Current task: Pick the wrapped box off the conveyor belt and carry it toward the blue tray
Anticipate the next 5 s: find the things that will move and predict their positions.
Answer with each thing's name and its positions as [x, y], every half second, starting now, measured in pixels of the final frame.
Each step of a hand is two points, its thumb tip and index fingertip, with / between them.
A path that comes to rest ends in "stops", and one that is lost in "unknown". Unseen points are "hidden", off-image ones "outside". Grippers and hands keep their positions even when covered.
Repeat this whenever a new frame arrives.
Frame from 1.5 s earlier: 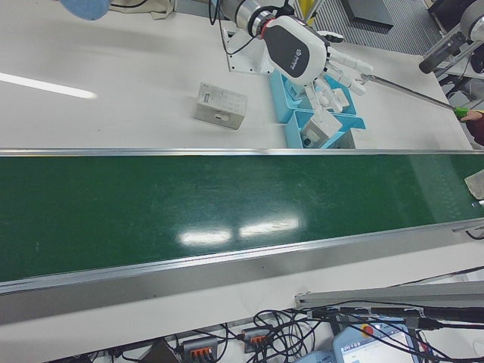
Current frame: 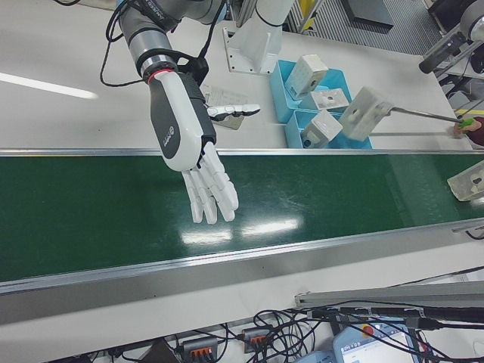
large wrapped white box: [473, 180] [469, 179] [466, 179] [462, 178] [458, 178] [453, 178] [448, 178] [443, 178] [436, 179] [428, 179] [420, 179]
small wrapped white box: [365, 113] [403, 126] [441, 138] [464, 146] hidden hidden hidden hidden hidden hidden hidden
small wrapped white box: [321, 131] [321, 131] [321, 131] [331, 126] [358, 114] hidden hidden hidden hidden hidden hidden
small wrapped white box: [306, 77] [306, 77] [306, 77] [306, 77] [306, 77] [306, 77] [306, 77] [306, 77] [365, 96] [440, 119] hidden
reacher tool with green handle: [420, 114] [420, 113] [420, 112] [419, 109] [416, 103] [406, 96] [394, 89] [382, 82] [408, 87] [443, 95] [442, 94]
white five-fingered robot hand: [259, 108]/[236, 207] [265, 106]/[243, 207] [270, 105]/[249, 207] [274, 104]/[254, 206] [275, 106]/[256, 205] [276, 106]/[257, 205] [276, 106]/[259, 204] [277, 107]/[260, 204] [276, 111]/[259, 206] [274, 117]/[258, 209] [276, 120]/[261, 211]
human hand: [460, 127]/[456, 132] [461, 119]/[457, 125] [463, 110]/[457, 118] [461, 105]/[456, 113] [456, 106]/[453, 113] [450, 103]/[447, 109] [445, 100]/[440, 105] [439, 97]/[432, 101] outside outside outside

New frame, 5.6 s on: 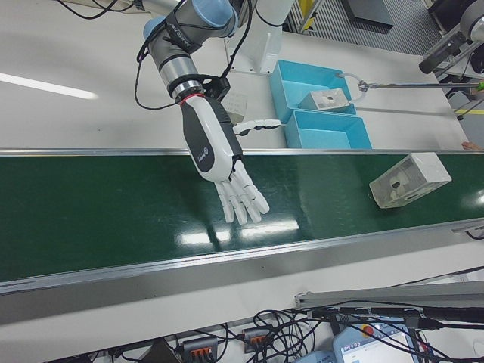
large wrapped white box: [410, 180] [402, 180] [394, 180] [384, 181] [375, 181] [366, 182] [357, 182] [347, 183] [337, 183] [327, 183] [317, 183]
small wrapped white box: [324, 102] [324, 95] [361, 107] [408, 124] [454, 141] [464, 144] [464, 144] [464, 144] [470, 138] [473, 133] [472, 134]
reacher tool with green handle: [412, 85] [410, 83] [411, 88] [413, 95] [414, 101] [416, 103] stops
white five-fingered robot hand: [281, 123]/[267, 211] [283, 127]/[272, 212] [284, 128]/[272, 215] [284, 128]/[270, 217] [284, 129]/[269, 220] [285, 132]/[270, 222] [286, 135]/[271, 226] [288, 138]/[274, 228] [292, 141]/[279, 230] [295, 145]/[284, 231] [297, 147]/[289, 230]

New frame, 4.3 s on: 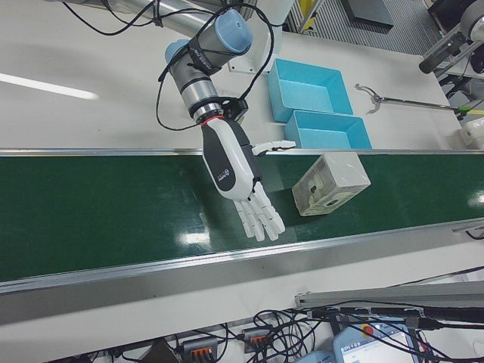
large wrapped white box: [330, 183] [321, 183] [311, 183] [301, 182] [292, 181] [293, 173] [303, 158] [322, 137] [340, 117] [350, 96] [359, 76]
white five-fingered robot hand: [295, 144]/[283, 231] [296, 146]/[287, 230] [297, 148]/[291, 230] [298, 149]/[293, 229] [298, 148]/[295, 228] [301, 144]/[298, 207] [311, 133]/[307, 184] [329, 111]/[327, 166] [345, 89]/[345, 147] [354, 71]/[359, 124] [364, 53]/[374, 101]

